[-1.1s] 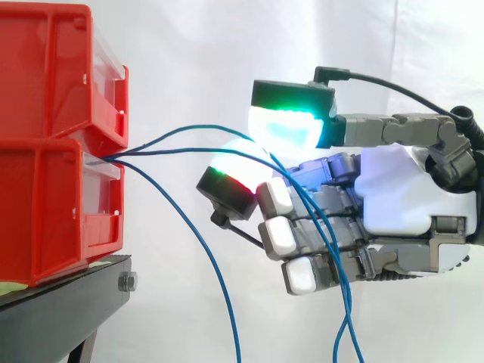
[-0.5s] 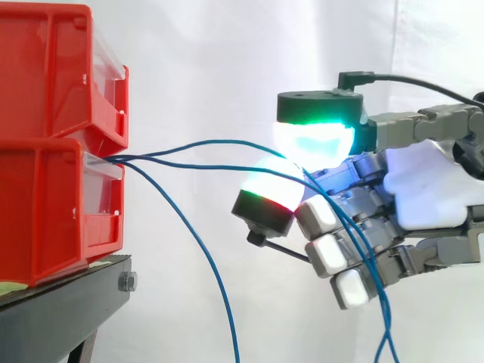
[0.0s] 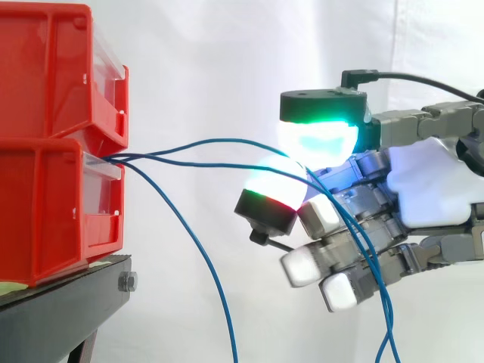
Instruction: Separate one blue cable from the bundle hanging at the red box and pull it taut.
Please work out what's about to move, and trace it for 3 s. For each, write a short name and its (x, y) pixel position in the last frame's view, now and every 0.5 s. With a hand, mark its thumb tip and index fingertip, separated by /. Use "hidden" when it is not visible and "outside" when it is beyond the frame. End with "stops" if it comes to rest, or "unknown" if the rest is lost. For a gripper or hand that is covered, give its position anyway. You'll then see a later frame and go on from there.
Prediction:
blue cable: (309, 172) (304, 169) (295, 160) stops
blue cable: (310, 184) (304, 183) (296, 175) stops
five-fingered robot hand: (309, 156)/(281, 166) (307, 154)/(276, 164) (306, 150)/(270, 154) stops

